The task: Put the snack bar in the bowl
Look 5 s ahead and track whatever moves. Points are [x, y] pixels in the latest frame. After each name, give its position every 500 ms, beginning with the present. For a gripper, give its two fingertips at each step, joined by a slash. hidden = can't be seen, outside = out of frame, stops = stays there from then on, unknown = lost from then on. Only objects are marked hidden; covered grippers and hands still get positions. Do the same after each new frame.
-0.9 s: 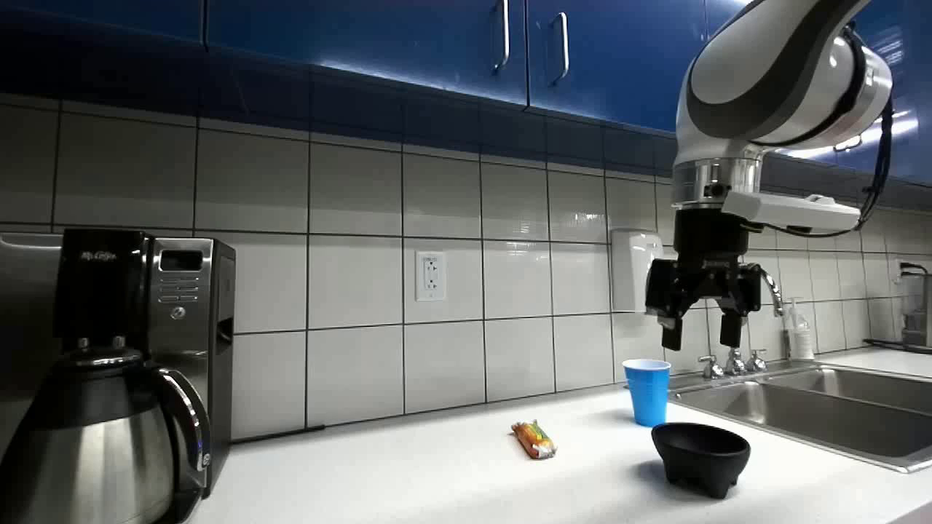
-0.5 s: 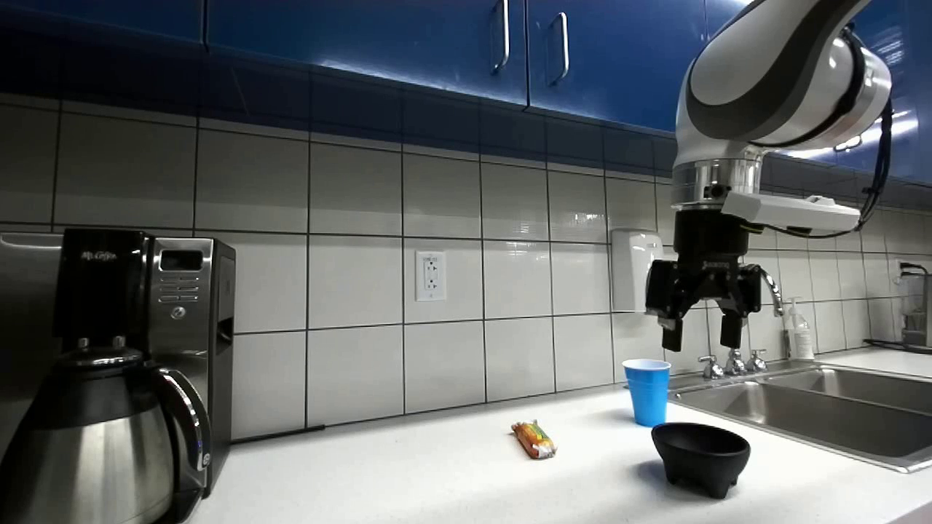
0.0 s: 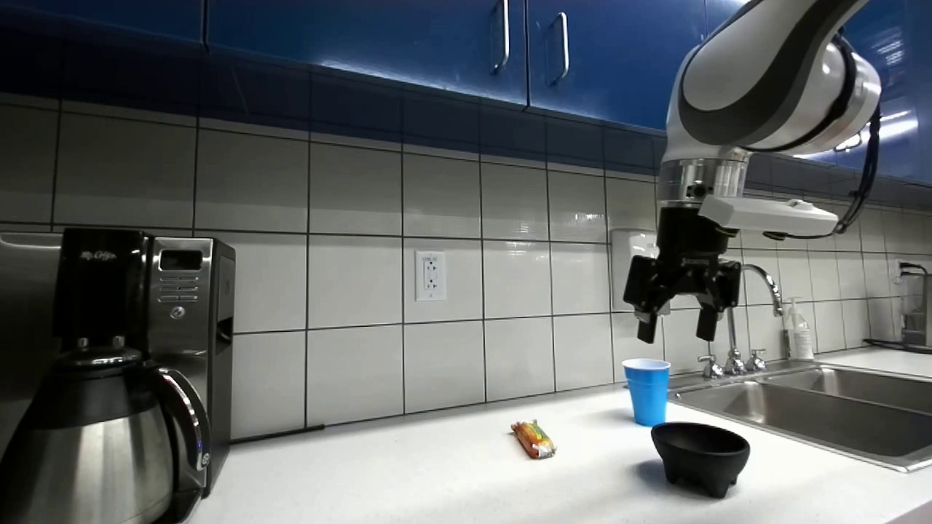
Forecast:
gripper: [699, 338]/[648, 341] [627, 342]/[572, 346] [618, 359]/[563, 362] [591, 377]/[537, 378] [572, 391]/[519, 392] [565, 398]/[515, 400] [563, 406]/[514, 408] [559, 419]/[511, 421] [563, 429]/[514, 431] [561, 440]/[520, 442] [550, 443]/[527, 444]

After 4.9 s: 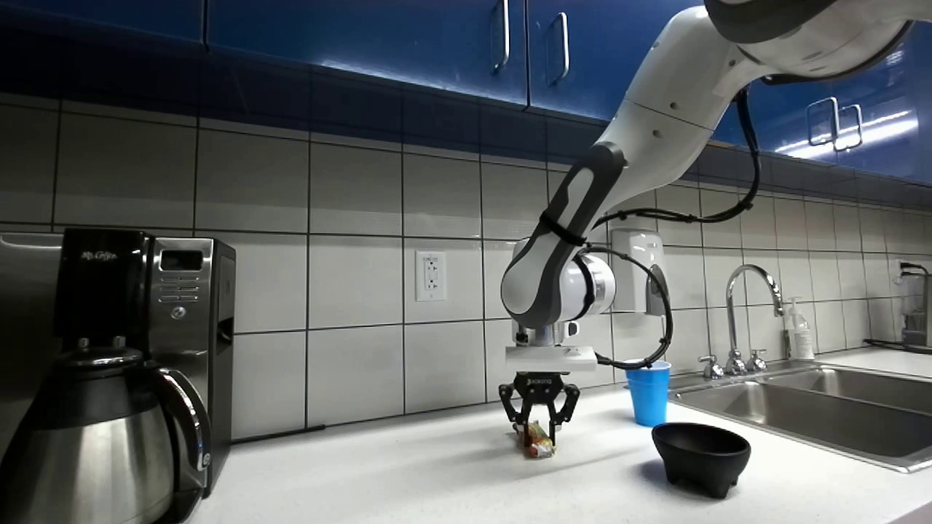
orange wrapped snack bar: [534, 440] [538, 429] [541, 419] [552, 407] [575, 394] [596, 390] [620, 402] [641, 411] [652, 419] [678, 433] [681, 438]
gripper: [550, 443]/[528, 444] [546, 438]/[524, 438] [549, 423]/[526, 423] [567, 413]/[544, 413] [594, 397]/[571, 396] [616, 394]/[592, 394] [643, 406]/[619, 406] [666, 417]/[644, 418] [678, 426]/[656, 427] [690, 423]/[659, 424] [699, 415]/[651, 417]

